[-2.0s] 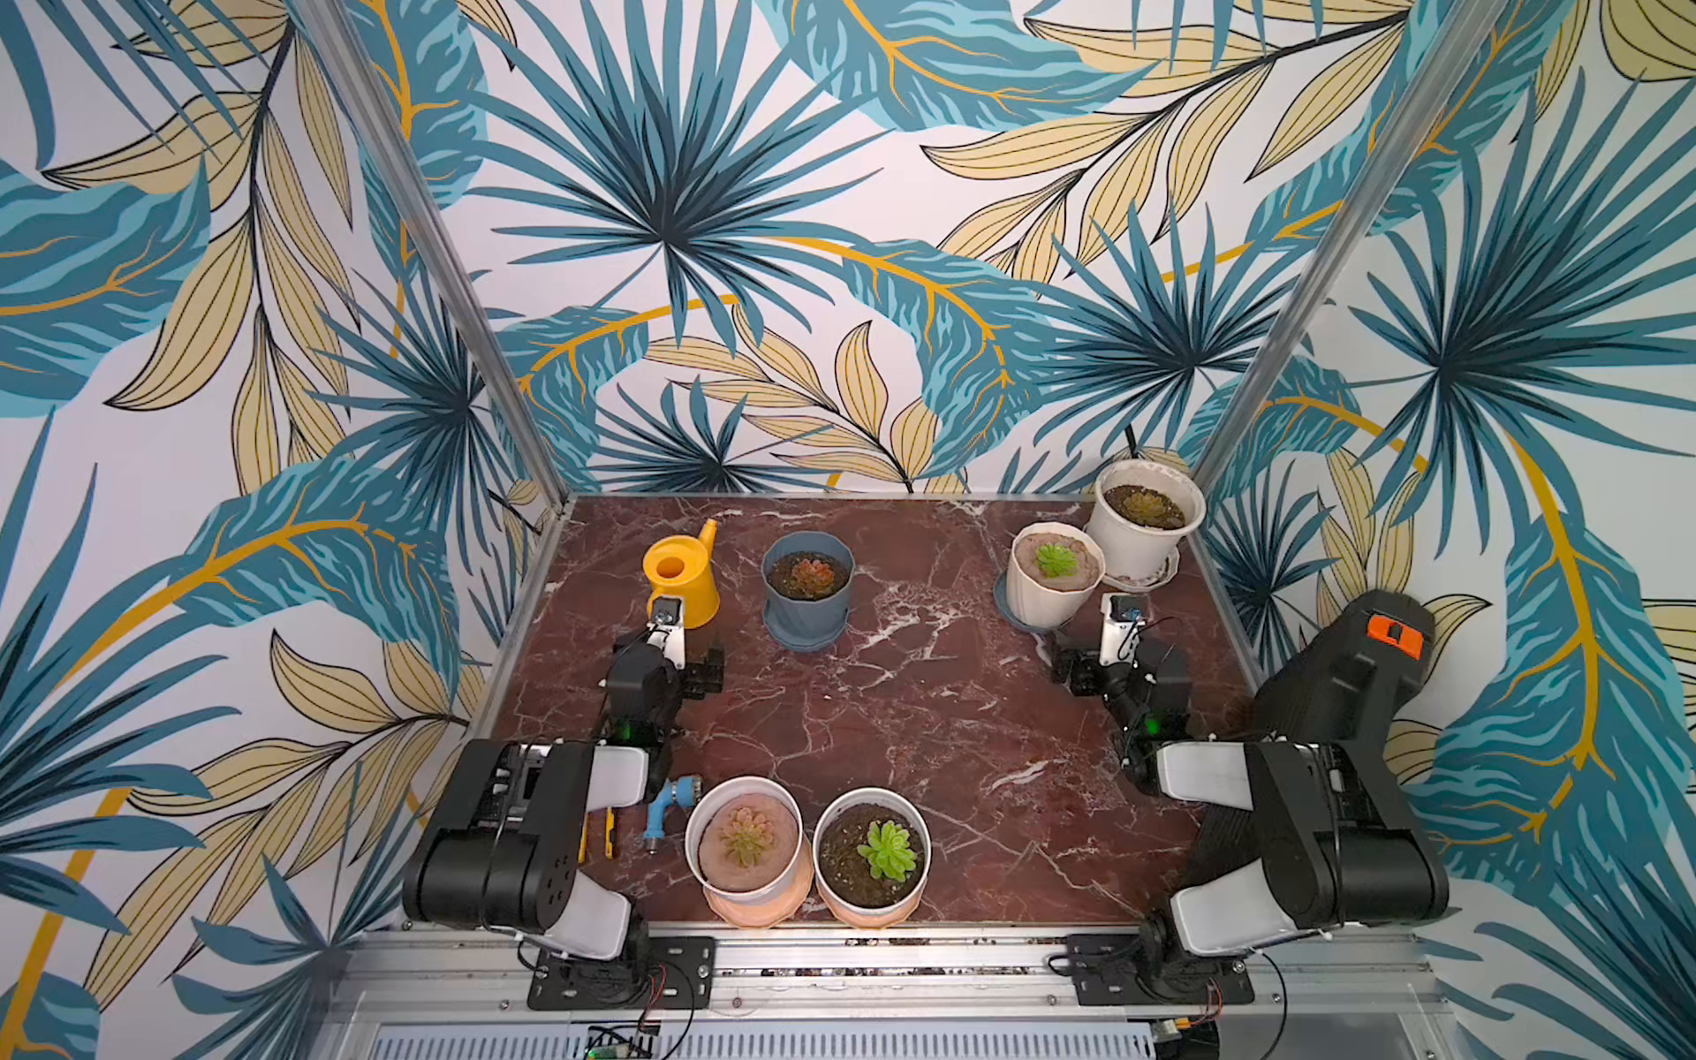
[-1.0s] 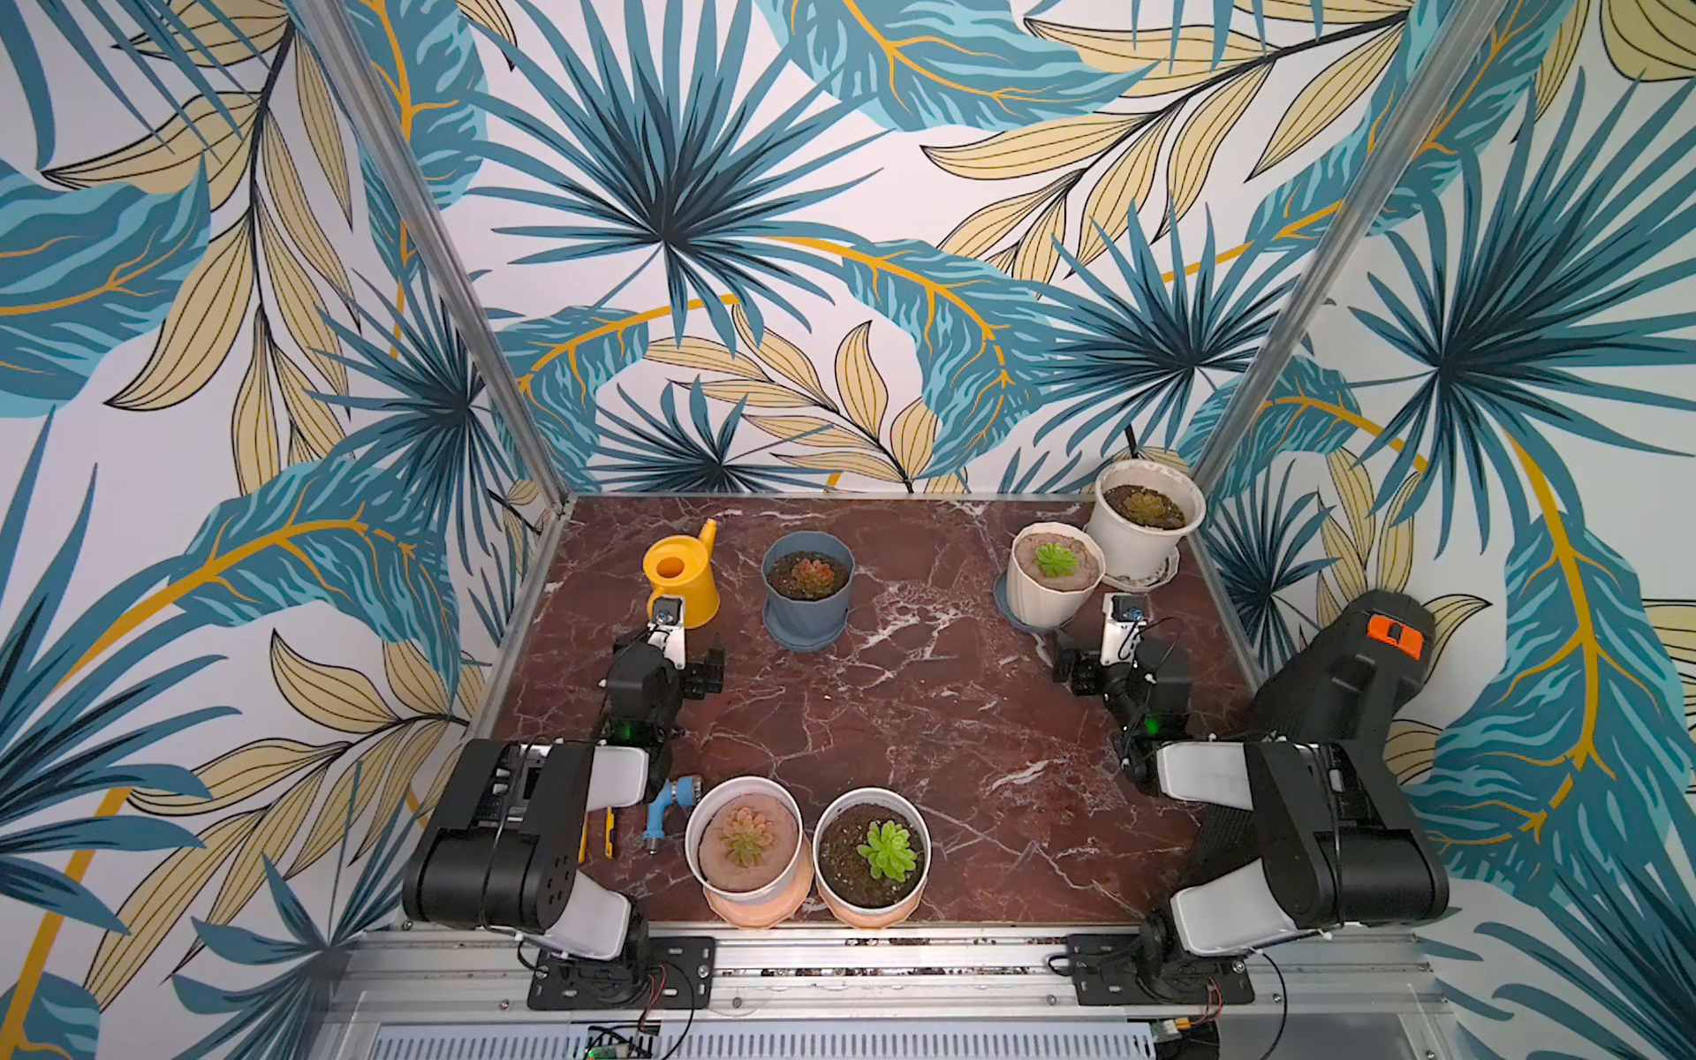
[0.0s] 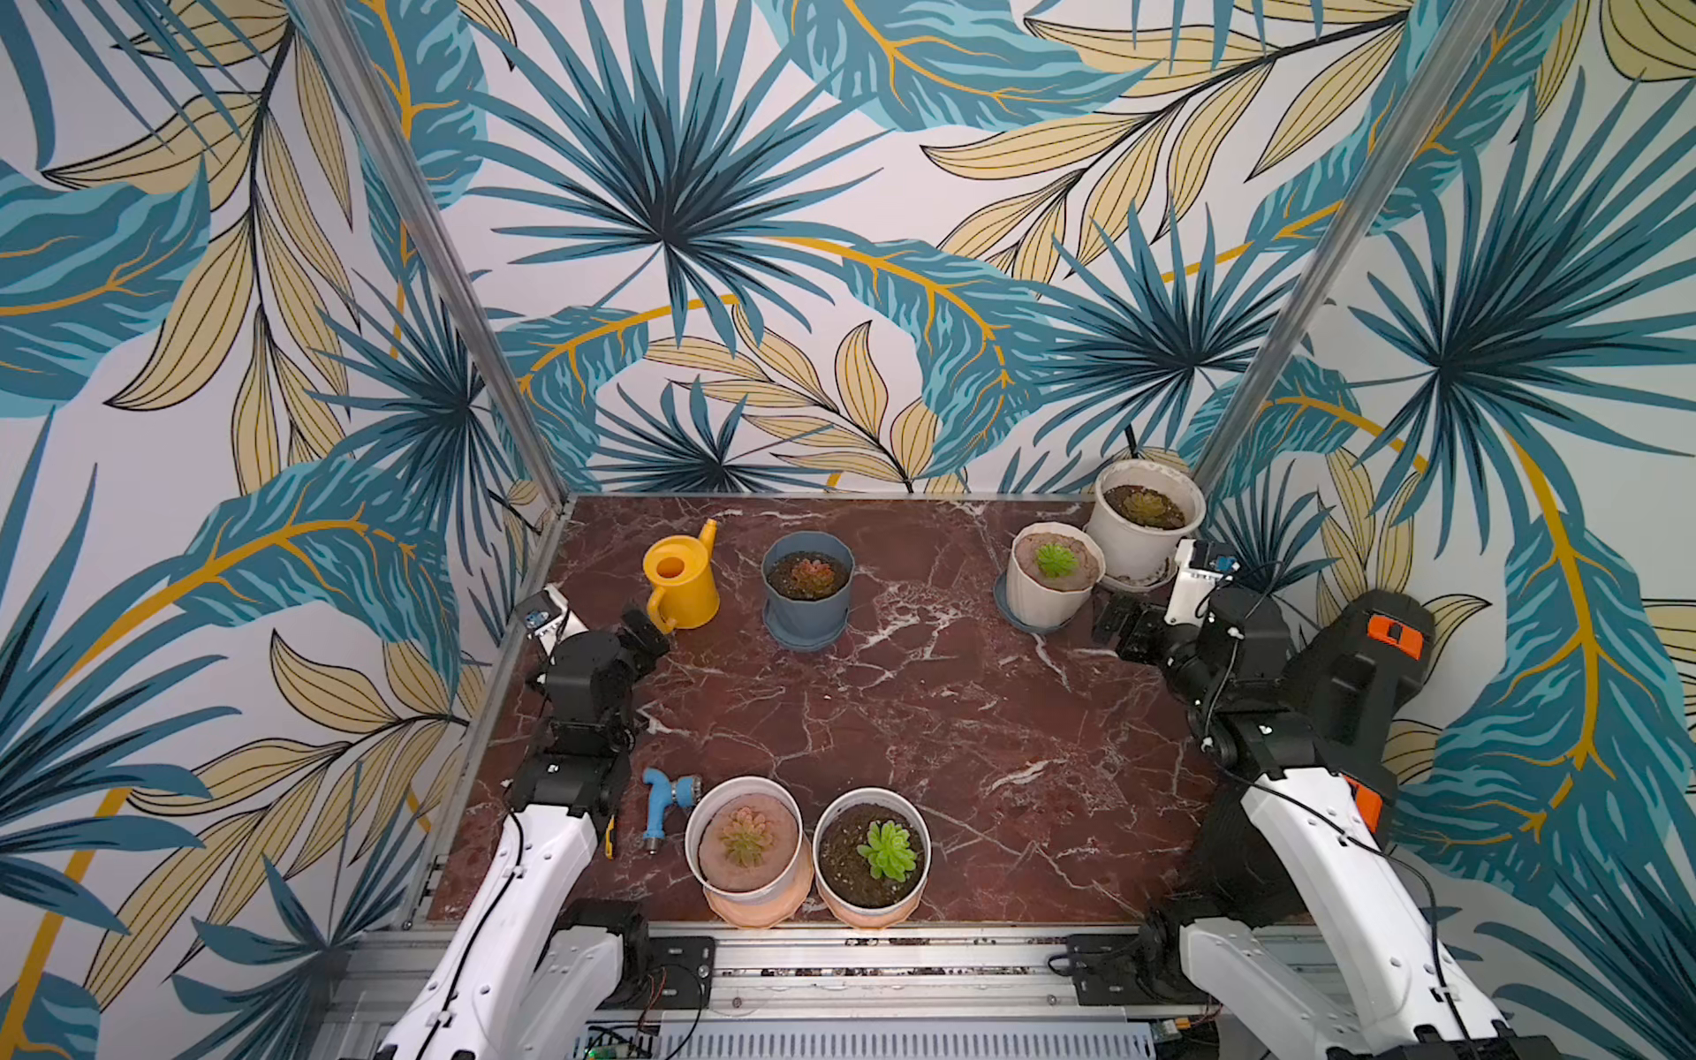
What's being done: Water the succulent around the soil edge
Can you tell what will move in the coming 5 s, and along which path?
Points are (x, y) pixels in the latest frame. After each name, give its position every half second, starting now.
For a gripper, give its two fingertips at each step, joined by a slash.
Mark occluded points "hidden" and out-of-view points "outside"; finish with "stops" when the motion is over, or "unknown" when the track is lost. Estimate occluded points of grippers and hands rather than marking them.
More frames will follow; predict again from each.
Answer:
small cream pot with green succulent: (1052, 578) (1052, 578) (1052, 578) (1046, 578) (997, 585) (939, 588) stops
left gripper: (639, 612)/(665, 647) (681, 618)/(703, 658) (734, 621)/(746, 663) (758, 631)/(765, 673) (766, 639)/(771, 682) (771, 644)/(776, 686) (783, 650)/(786, 694) stops
right gripper: (1108, 602)/(1097, 639) (1071, 564)/(1067, 605) (1084, 549)/(1077, 580) (1083, 546)/(1075, 573) (1039, 550)/(1031, 577) (982, 531)/(977, 560) (1088, 493)/(1090, 520) (1135, 486)/(1147, 512) (1142, 506)/(1157, 531) (1145, 518)/(1162, 543) (1145, 519)/(1163, 546)

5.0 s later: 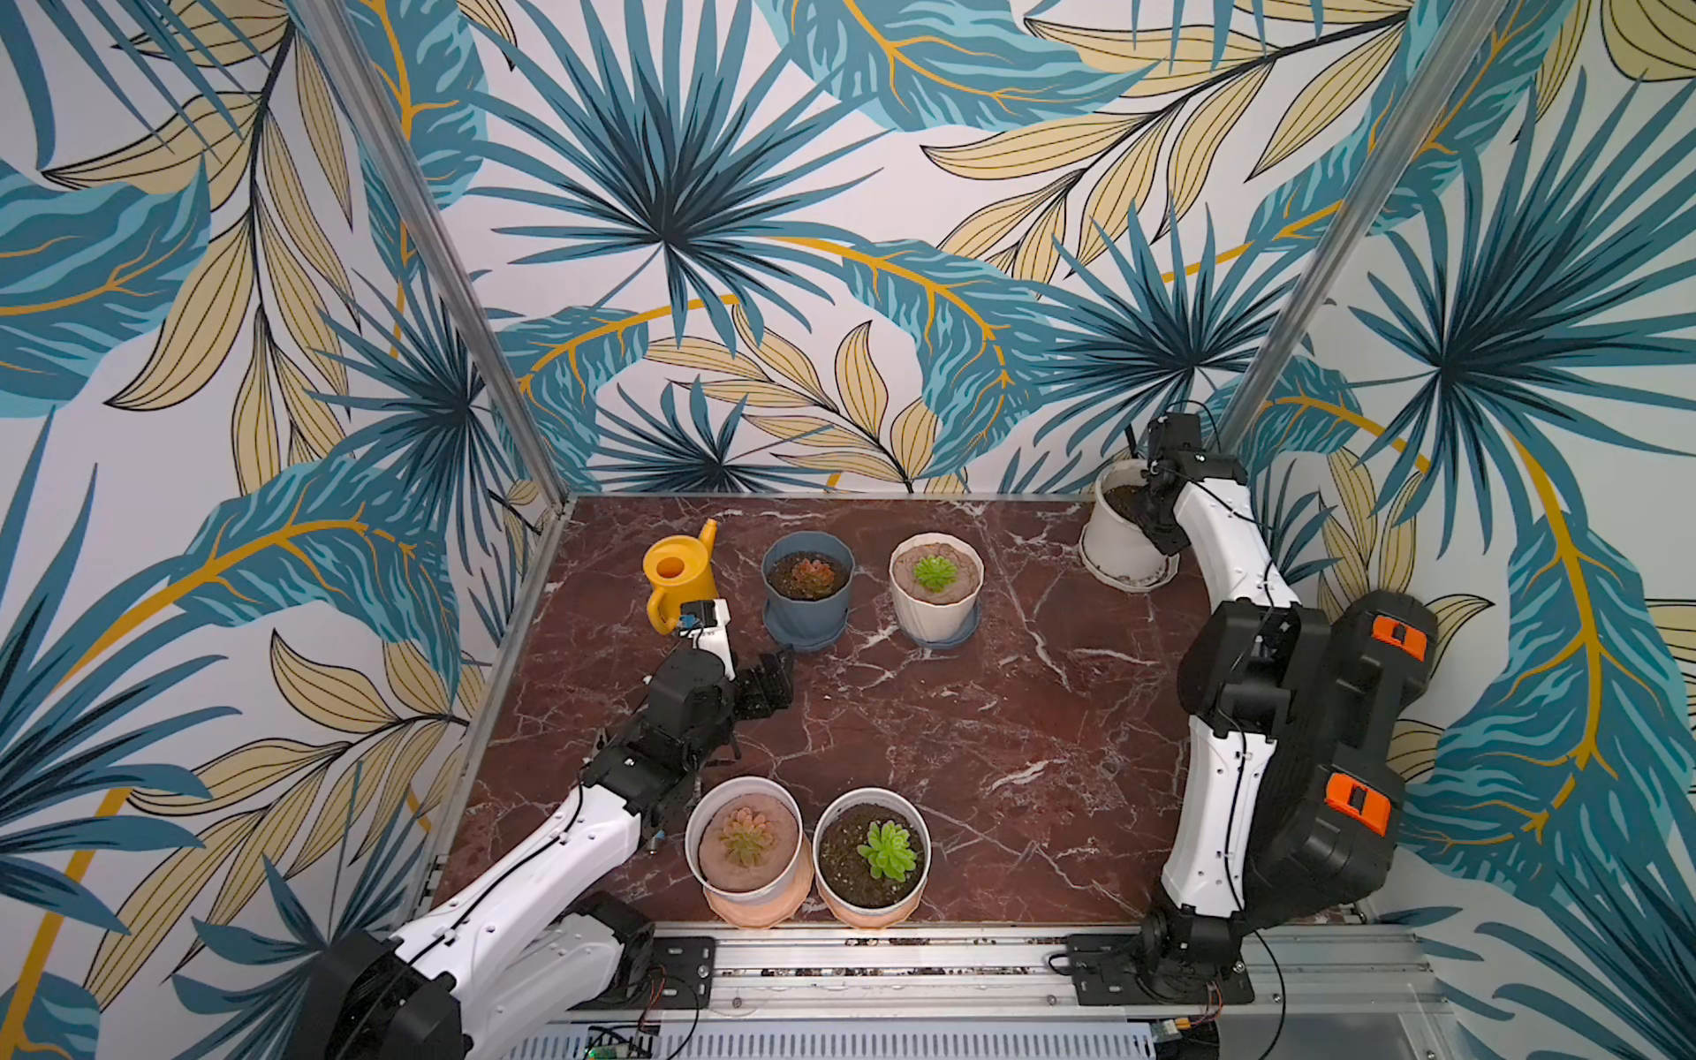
large white pot with yellowish succulent: (1137, 525) (1116, 525) (1105, 541) (1069, 568) (1041, 586) (1012, 604) stops
white pot with succulent in pale soil: (747, 848) (747, 848) (747, 848) (747, 848) (747, 848) (747, 848) (747, 848) (747, 848) (750, 841) (762, 830) (772, 808)
left gripper: (787, 652)/(790, 697) (787, 652)/(790, 697) (787, 652)/(790, 697) (781, 653)/(784, 698) (776, 655)/(780, 700) (771, 657)/(776, 702) (735, 707)/(738, 748) (712, 782)/(702, 805) (726, 788)/(709, 806) (737, 790)/(719, 807) (747, 784)/(728, 800)
right gripper: (1145, 519)/(1163, 546) (1145, 517)/(1161, 549) (1134, 530)/(1153, 559) (1104, 548)/(1116, 574) (1079, 560)/(1084, 587) (1055, 572)/(1052, 599) (1042, 576)/(1042, 621) (1029, 635)/(1042, 690) (1004, 646)/(1032, 706) (986, 657)/(1022, 713) (972, 666)/(1015, 719)

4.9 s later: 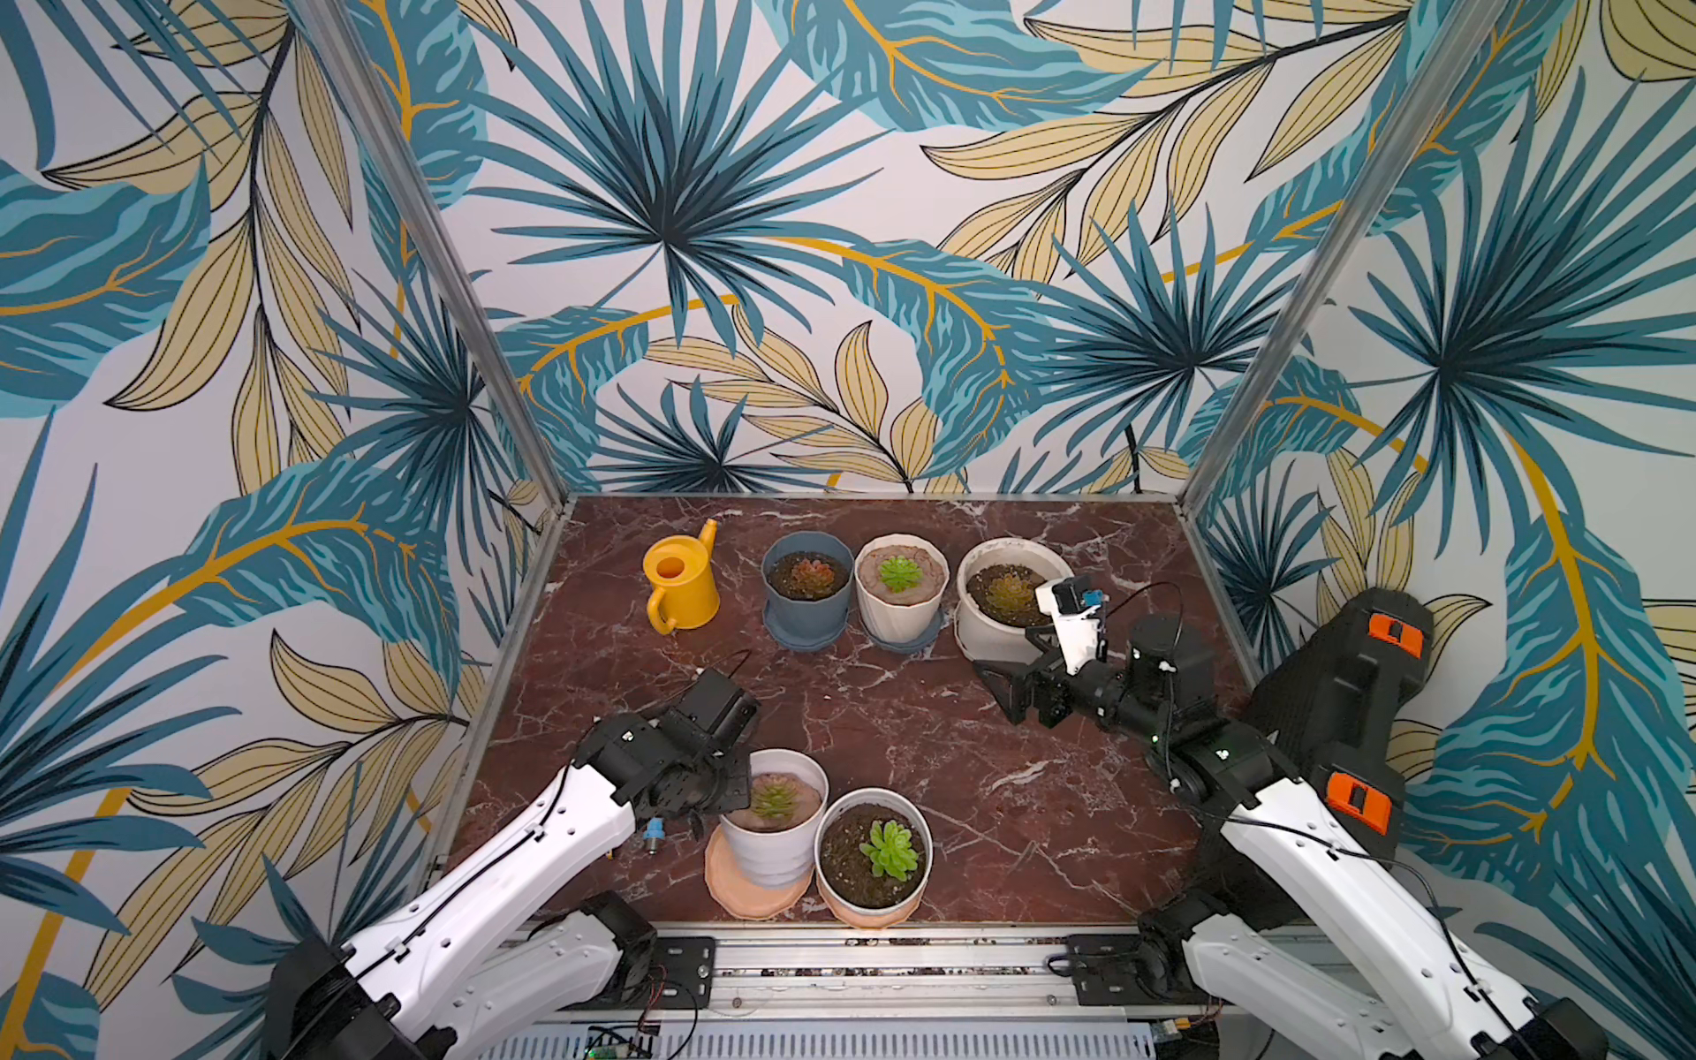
white pot with succulent in pale soil: (771, 821) (774, 772) (811, 705) (843, 678) stops
white pot with green succulent in dark soil: (872, 856) (872, 856) (872, 856) (872, 856) (872, 856) (872, 856) (872, 856) (874, 852) (877, 842) (914, 803) (962, 736)
left gripper: (745, 792)/(726, 808) (752, 760)/(734, 778) (794, 702)/(775, 719) (830, 673)/(811, 692) (806, 663)/(798, 692) (773, 666)/(771, 701) (746, 675)/(746, 714) (741, 683)/(741, 724) stops
right gripper: (972, 665)/(1015, 718) (972, 668)/(1015, 721) (960, 686)/(1003, 733) (930, 763)/(970, 800) (909, 800)/(946, 835) (900, 808)/(932, 846) (893, 809)/(925, 848) (893, 806)/(923, 841) (897, 798)/(925, 829) (940, 774)/(962, 803) (993, 712)/(1012, 738)

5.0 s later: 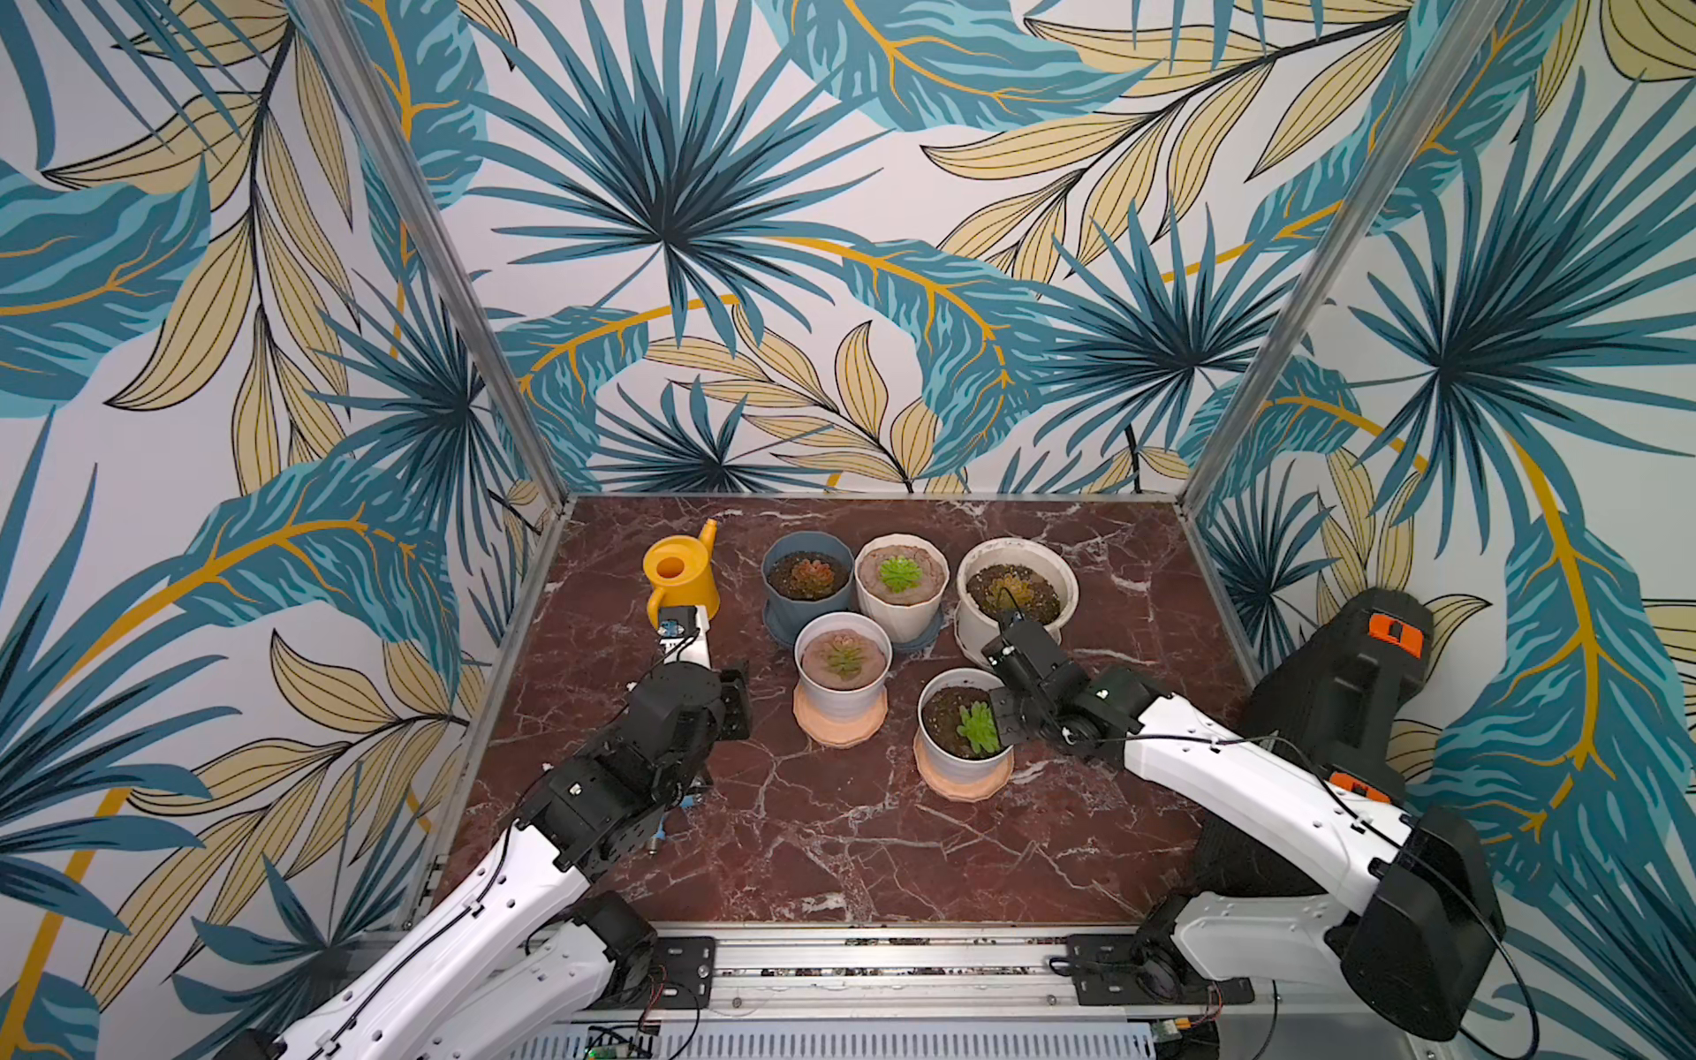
left gripper: (747, 694)/(747, 737) (747, 697)/(747, 739) (747, 697)/(747, 739) (747, 698)/(747, 741) (747, 699)/(747, 742) (747, 700)/(747, 742) (747, 700)/(747, 742) (737, 659)/(743, 704) (673, 609)/(689, 652) (655, 594)/(669, 629) (651, 583)/(660, 612)
right gripper: (996, 708)/(1015, 734) (986, 678)/(1004, 702) (994, 686)/(1012, 721) (979, 684)/(1000, 712) (965, 682)/(988, 704) (951, 677)/(980, 700) (951, 672)/(982, 697) (943, 677)/(981, 725) (939, 708)/(985, 765) stops

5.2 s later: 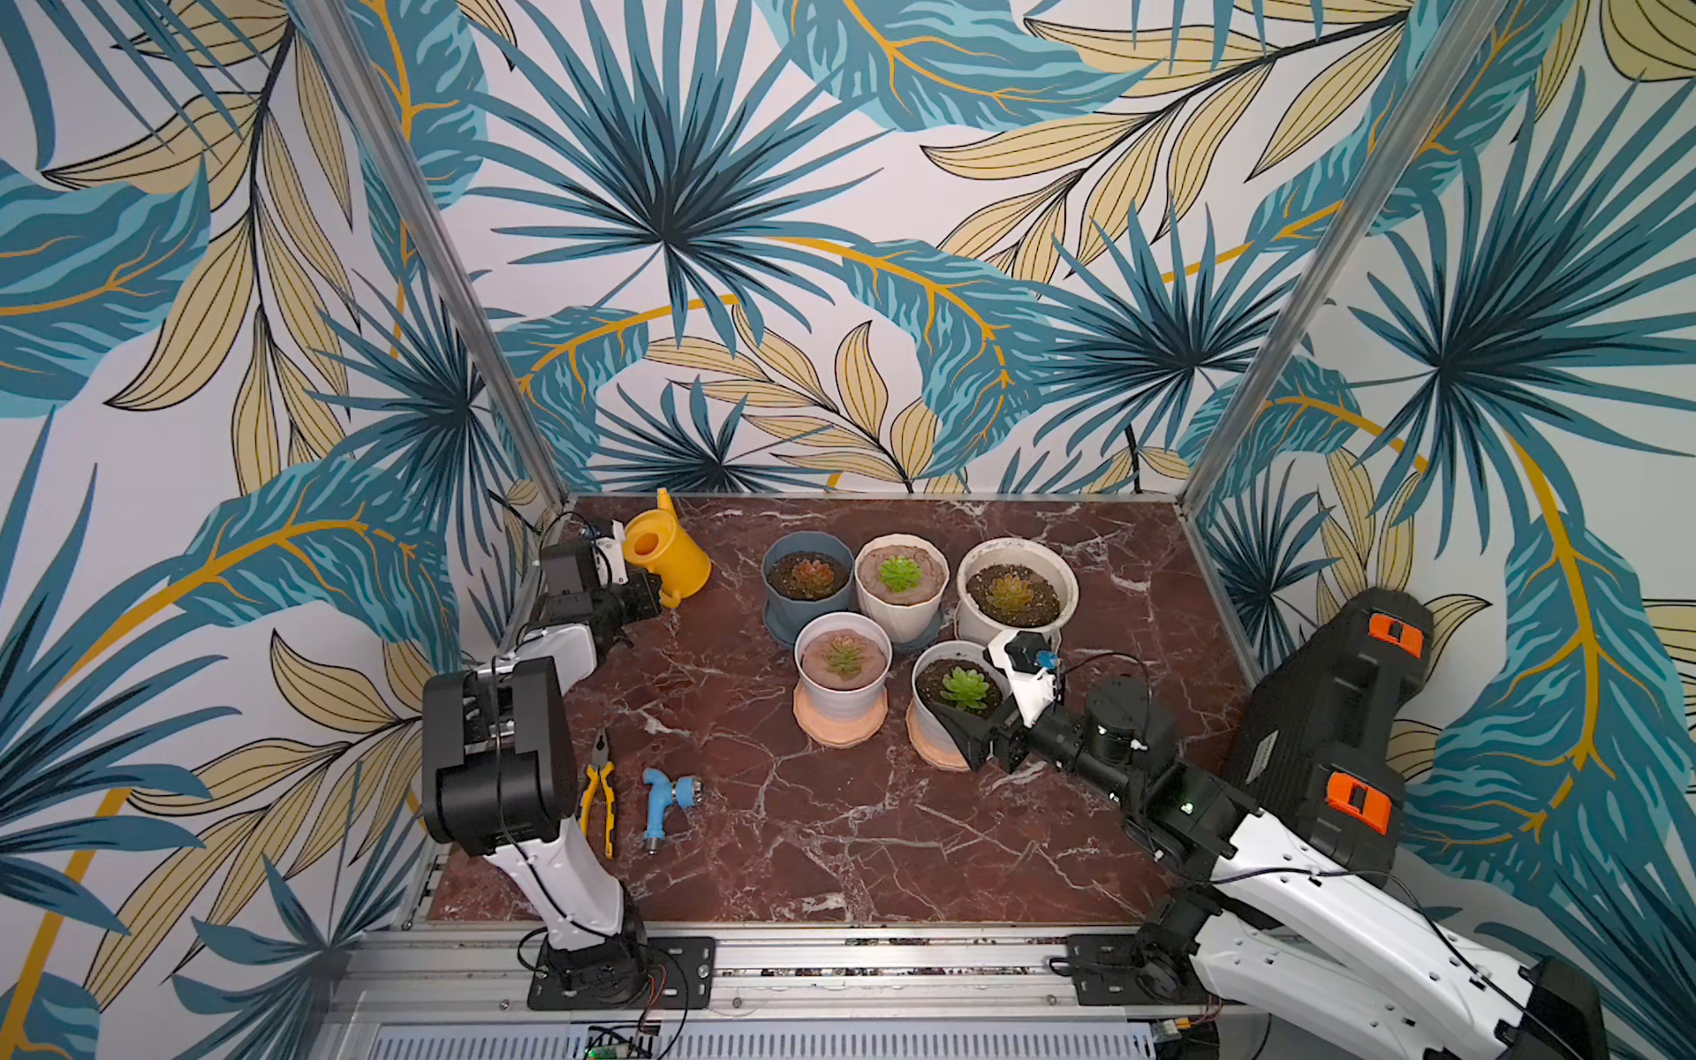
yellow watering can: (665, 554) (726, 493) (855, 605) (898, 672) (909, 695) (925, 704) (942, 710) (933, 702) (893, 687) (822, 675) (802, 698)
left gripper: (649, 578)/(657, 604) (708, 549)/(721, 562) (805, 656)/(822, 669) (843, 707)/(856, 723) (855, 722)/(866, 738) (865, 735)/(876, 751) (874, 747)/(885, 762) (868, 726)/(879, 742) (837, 711)/(847, 727) (776, 692)/(789, 707) (761, 699)/(775, 717)
right gripper: (925, 702)/(972, 763) (949, 689)/(988, 753) (965, 638)/(1001, 709) (960, 636)/(991, 706) (944, 644)/(967, 709) (964, 650)/(981, 705) (989, 652)/(1005, 695) (998, 649)/(1016, 696) (1021, 632)/(1050, 704) (996, 657)/(1022, 733) (977, 670)/(1008, 744)

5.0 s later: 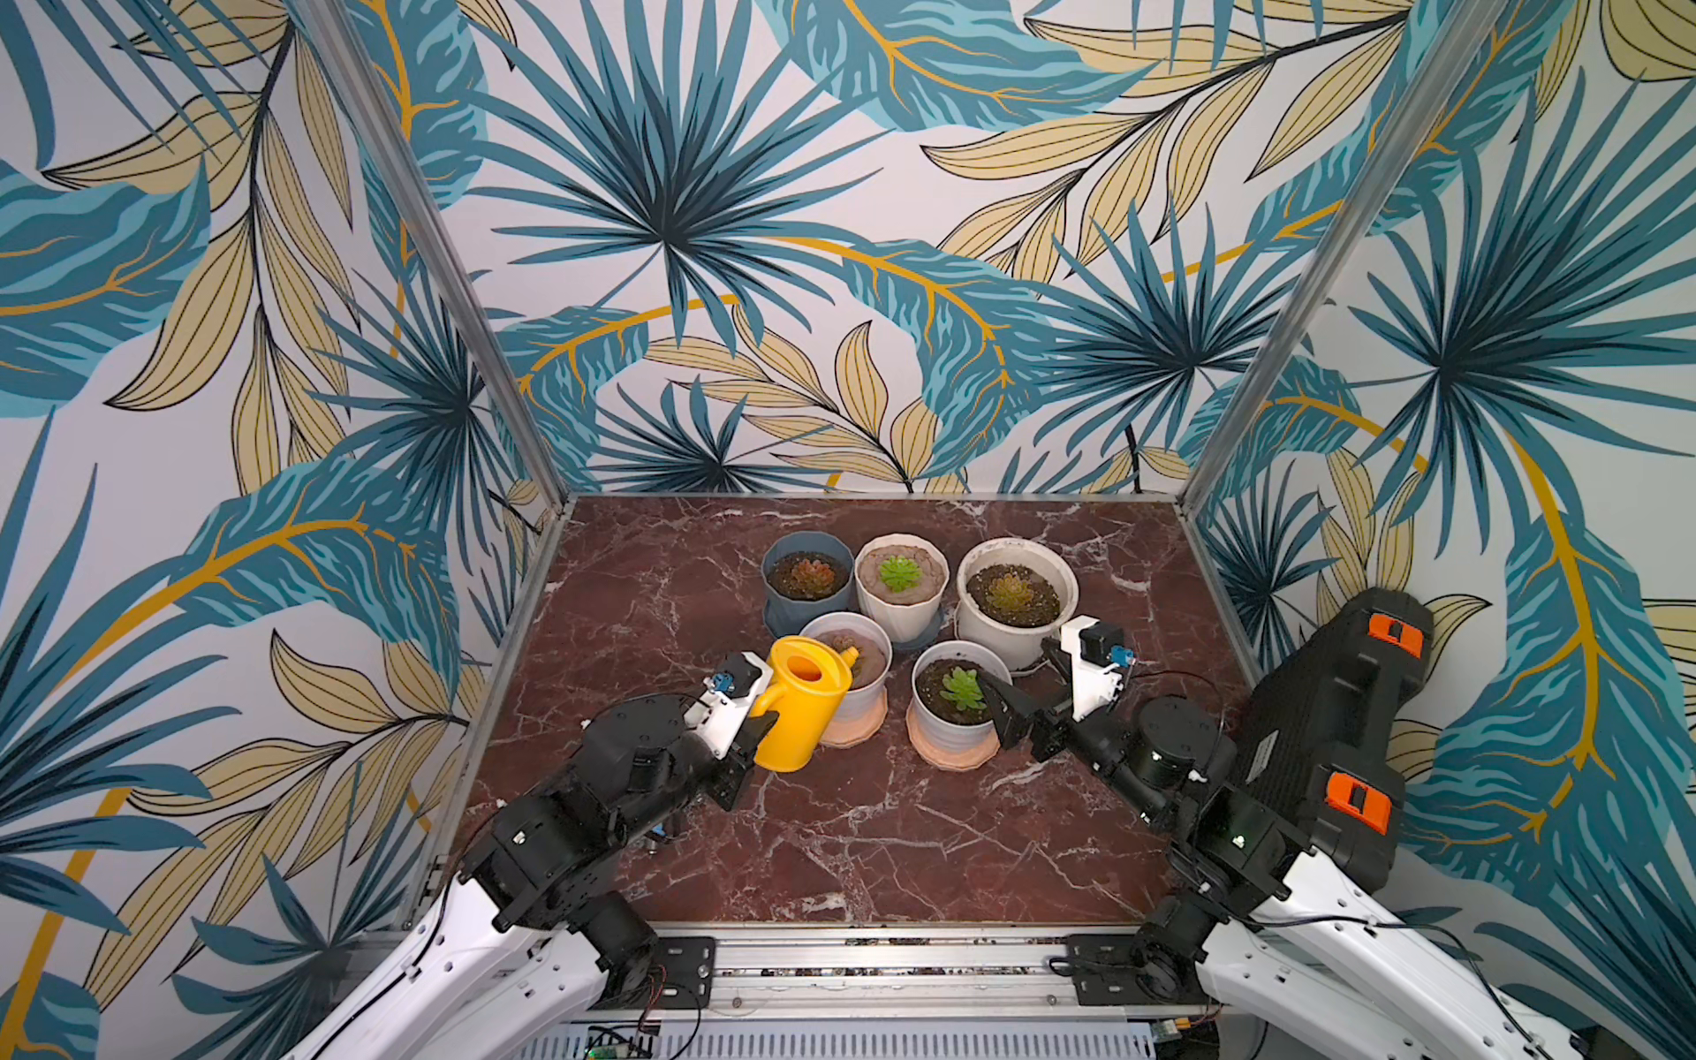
yellow watering can: (800, 700) (819, 705) (830, 694) (834, 680) (845, 658) (840, 655) (829, 644) (817, 635) (807, 630) stops
left gripper: (760, 700)/(774, 718) (779, 702)/(792, 721) (792, 681)/(803, 702) (806, 662)/(817, 686) (824, 639)/(835, 660) (825, 635)/(835, 657) (818, 626)/(829, 647) (811, 618)/(822, 639) stops

